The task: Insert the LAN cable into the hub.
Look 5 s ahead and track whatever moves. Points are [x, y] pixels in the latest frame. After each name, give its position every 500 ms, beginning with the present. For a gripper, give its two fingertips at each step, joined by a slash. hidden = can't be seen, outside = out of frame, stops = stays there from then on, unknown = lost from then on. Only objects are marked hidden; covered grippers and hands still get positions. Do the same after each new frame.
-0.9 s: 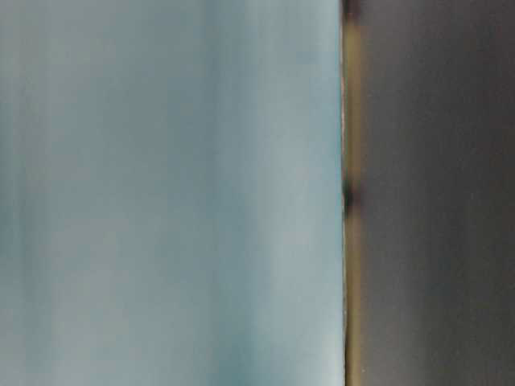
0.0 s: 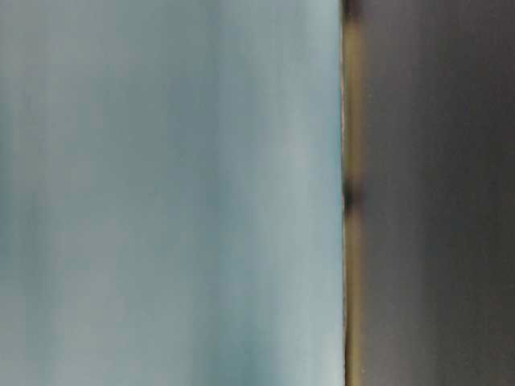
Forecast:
gray USB hub: hidden hidden hidden hidden hidden [482, 327] [439, 325] [405, 323] [403, 323] [399, 318] [389, 307]
left gripper: outside outside outside outside outside [496, 335]/[474, 328] [453, 336]/[431, 327] [419, 336]/[397, 326] [418, 335]/[395, 326] [413, 330]/[391, 321] [403, 318]/[382, 310]

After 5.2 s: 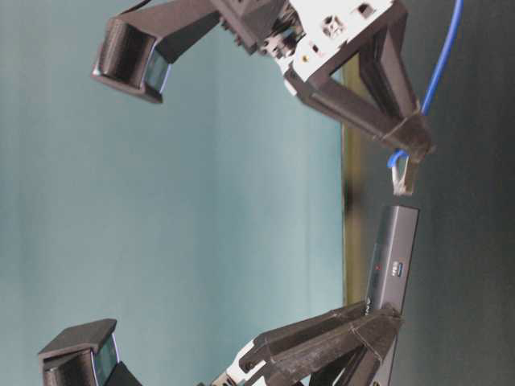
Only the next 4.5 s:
gray USB hub: [385, 303] [390, 304] [390, 294] [389, 288] [388, 291] [386, 294] [393, 294] [399, 293] [409, 300] [416, 307]
blue LAN cable: [427, 101] [430, 108] [443, 105] [447, 104] [442, 105] [438, 106] [440, 105] [442, 105] [455, 109] [468, 114]
left gripper: [400, 314]/[378, 306] [403, 315]/[381, 307] [404, 301]/[381, 293] [403, 293]/[380, 285] [400, 296]/[378, 287] [398, 298]/[376, 289] [406, 298]/[382, 289] [413, 297]/[389, 288] [424, 306]/[400, 295] [432, 315]/[408, 302]
right gripper: [427, 154]/[414, 153] [426, 170]/[413, 167] [446, 168]/[432, 167] [451, 167]/[437, 166] [441, 170]/[427, 168] [431, 173]/[418, 169] [434, 177]/[415, 176] [437, 180]/[412, 182] [422, 123]/[393, 134] [405, 61]/[376, 80]

